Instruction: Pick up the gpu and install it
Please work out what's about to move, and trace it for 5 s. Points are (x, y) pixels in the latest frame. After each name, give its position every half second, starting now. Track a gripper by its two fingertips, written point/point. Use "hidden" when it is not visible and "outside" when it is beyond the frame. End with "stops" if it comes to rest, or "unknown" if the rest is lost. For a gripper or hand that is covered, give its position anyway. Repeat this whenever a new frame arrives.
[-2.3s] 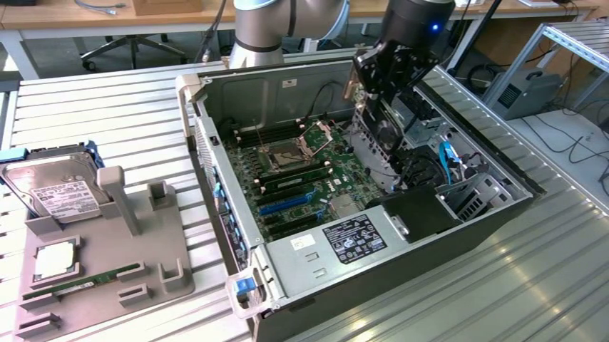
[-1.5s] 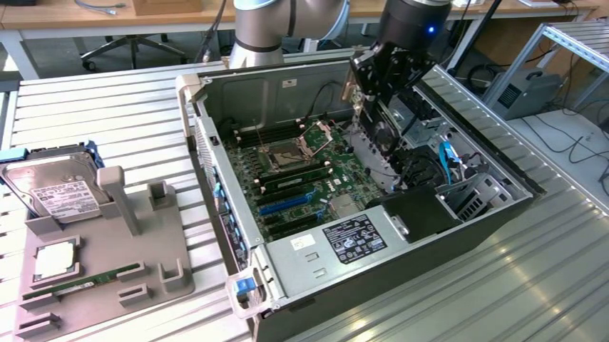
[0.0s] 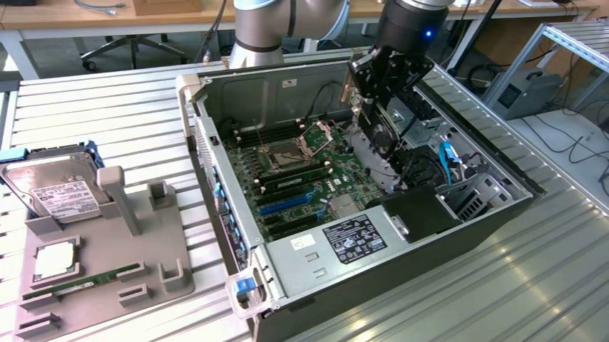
graphics card: (373, 123) (371, 125) (368, 127) (366, 130) (352, 133) (342, 135) stops
gripper: (378, 111)/(369, 112) (378, 112)/(369, 113) (377, 113)/(368, 114) (375, 118)/(366, 119) (354, 124)/(345, 126) (348, 126)/(338, 127) stops

